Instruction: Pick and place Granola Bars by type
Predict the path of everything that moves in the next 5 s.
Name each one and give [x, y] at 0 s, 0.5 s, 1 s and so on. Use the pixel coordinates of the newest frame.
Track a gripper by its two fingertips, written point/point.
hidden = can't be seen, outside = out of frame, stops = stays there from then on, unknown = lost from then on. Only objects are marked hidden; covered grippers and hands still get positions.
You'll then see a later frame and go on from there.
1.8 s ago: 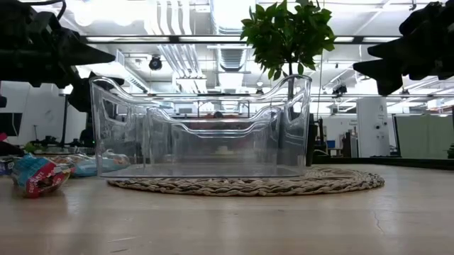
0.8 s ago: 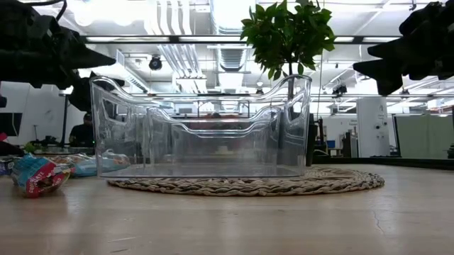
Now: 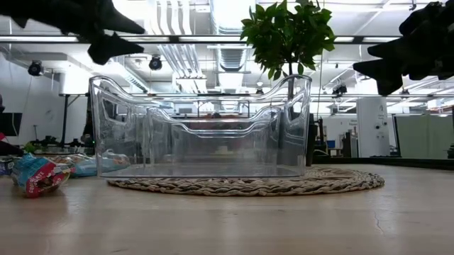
robot's left gripper: [149, 61]/[152, 47] [161, 46]/[170, 41] [147, 47]/[165, 41] [142, 76]/[159, 69] [150, 106]/[168, 101] [151, 129]/[168, 123] [153, 148]/[171, 141] [153, 154]/[171, 148] [156, 161]/[172, 151] stops

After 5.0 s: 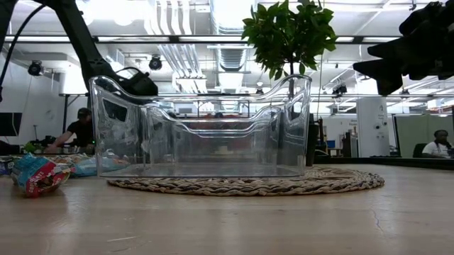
brown and light-blue wrapped granola bar: [131, 159] [131, 159] [131, 159] [133, 152] [149, 104] [119, 67] [121, 53] [175, 47] [242, 55] [262, 87] [272, 121]
robot's left gripper: [159, 163]/[173, 152] [160, 162]/[171, 154] [163, 160]/[165, 159] [164, 154]/[164, 154] [152, 101]/[152, 101] [114, 66]/[114, 66] [121, 53]/[121, 53] [176, 49]/[176, 49] [242, 59]/[242, 59] [252, 89]/[252, 89] [262, 124]/[262, 124]

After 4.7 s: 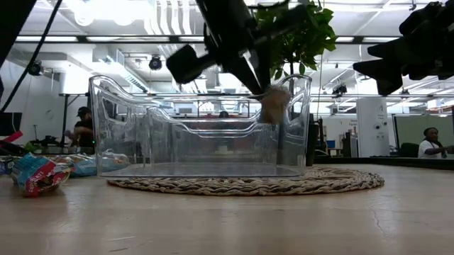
brown and light-blue wrapped granola bar: [274, 105] [270, 135] [264, 154] [262, 161] stops
robot's left gripper: [267, 103]/[267, 103] [262, 131]/[263, 130] [255, 127]/[272, 118] [237, 78]/[253, 69] [199, 63]/[211, 55] [160, 83]/[175, 78] [129, 106]/[146, 108] [112, 129]/[128, 133] [109, 150]/[125, 155] [113, 152]/[129, 157] [113, 154]/[130, 158]

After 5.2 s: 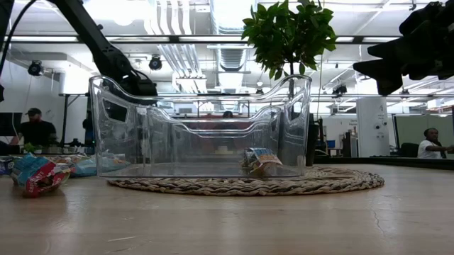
brown and white wrapped granola bar: [118, 159] [119, 155] [123, 136] [123, 111] [119, 90] [136, 69] [184, 67] [207, 93] [217, 117] [226, 140] [231, 158]
robot's left gripper: [113, 157]/[124, 160] [117, 157]/[118, 157] [119, 124]/[119, 124] [129, 102]/[129, 102] [130, 91]/[130, 91] [144, 76]/[144, 76] [194, 70]/[194, 70] [215, 101]/[215, 101] [229, 135]/[229, 135] [237, 145]/[238, 145] [232, 145]/[246, 143]

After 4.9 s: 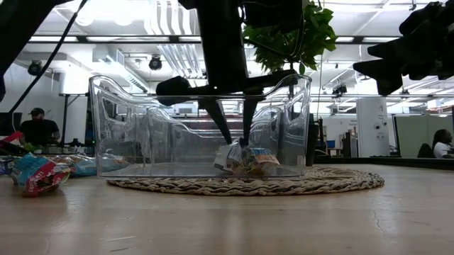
brown and white wrapped granola bar: [233, 158] [224, 160] stops
robot's left gripper: [232, 145]/[244, 143] [233, 122]/[252, 117] [262, 86]/[279, 77] [223, 63]/[240, 55] [170, 51]/[184, 48] [109, 70]/[124, 70] [87, 109]/[101, 107] [80, 130]/[94, 126] [68, 149]/[82, 144] [72, 161]/[86, 155] [75, 169]/[89, 163]

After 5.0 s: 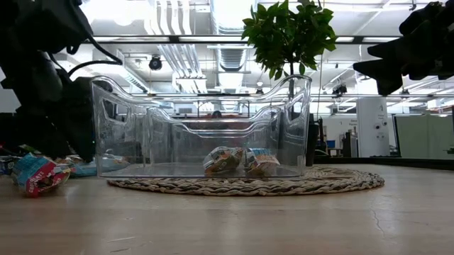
brown and white wrapped granola bar: [223, 160] [223, 160] [223, 160] [223, 160] [223, 160] [223, 160] [224, 160] [224, 161] [232, 161] [240, 161] [239, 161]
blue wrapped granola bar: [96, 166] [93, 145] [90, 123] [98, 85] [125, 54] [158, 65] [183, 97] [202, 129] [210, 141] [214, 147] [208, 154]
robot's left gripper: [75, 169]/[89, 163] [77, 171]/[78, 171] [82, 133]/[82, 133] [90, 81]/[90, 81] [124, 45]/[124, 45] [163, 64]/[163, 64] [179, 100]/[179, 100] [201, 130]/[201, 130] [214, 147]/[215, 146] [213, 146]/[215, 146] [202, 147]/[224, 146]

